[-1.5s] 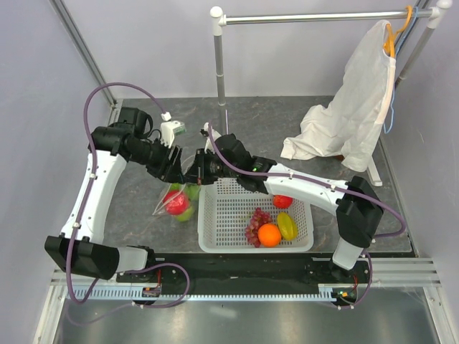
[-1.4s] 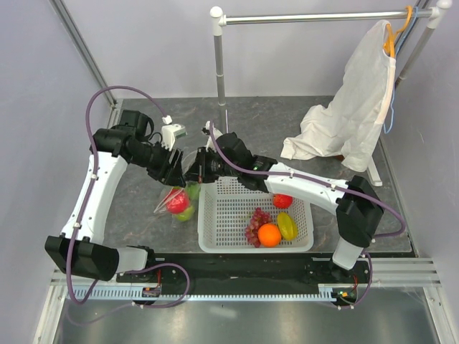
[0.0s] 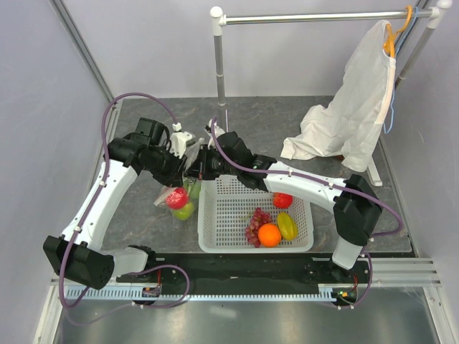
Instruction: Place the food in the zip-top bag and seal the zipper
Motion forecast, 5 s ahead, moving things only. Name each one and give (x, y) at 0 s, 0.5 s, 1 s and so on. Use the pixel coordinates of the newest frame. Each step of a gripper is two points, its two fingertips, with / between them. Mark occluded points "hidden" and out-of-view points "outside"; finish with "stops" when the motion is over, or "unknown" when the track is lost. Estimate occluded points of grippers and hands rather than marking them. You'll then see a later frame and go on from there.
robot's left gripper: (178, 182)/(182, 185) (172, 179)/(172, 179) (173, 180)/(173, 180) (173, 186)/(173, 186) (174, 186)/(174, 186) (172, 170)/(176, 177) (195, 147)/(202, 163) (207, 153)/(210, 163) (211, 159)/(211, 161) (200, 162)/(201, 163) (179, 173)/(179, 174)
robot's right gripper: (186, 174)/(186, 174) (190, 167)/(205, 164) (222, 181)/(228, 159) (217, 176)/(221, 157) (209, 160)/(210, 156) (209, 162)/(209, 162) (208, 163)/(208, 163) (207, 162)/(207, 162) (207, 162)/(207, 162) (207, 161)/(207, 161) (212, 149)/(212, 149)

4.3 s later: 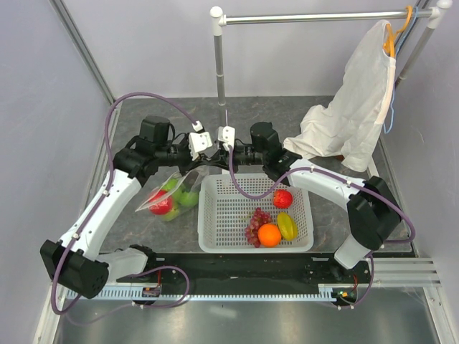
clear zip-top bag of fruit: (175, 192) (179, 189) (182, 183) (184, 178) (185, 175) (180, 175) (172, 167) (159, 157) (162, 177) (161, 186) (161, 186)
robot's left gripper: (208, 160)/(208, 161) (190, 166)/(190, 167) (166, 186)/(166, 187) (143, 190)/(144, 191) (159, 166)/(172, 178) (179, 161)/(182, 164) (163, 156)/(163, 156) (151, 138)/(151, 138) (162, 201)/(163, 205) (159, 154)/(174, 174) (161, 148)/(181, 157)
robot's right gripper: (207, 162)/(207, 162) (211, 153)/(211, 153) (213, 146)/(213, 146) (213, 144)/(213, 144) (213, 145)/(213, 145) (210, 146)/(210, 146) (205, 155)/(214, 136) (212, 144)/(225, 124) (221, 150)/(234, 130) (249, 155)/(265, 134) (290, 158)/(315, 146)

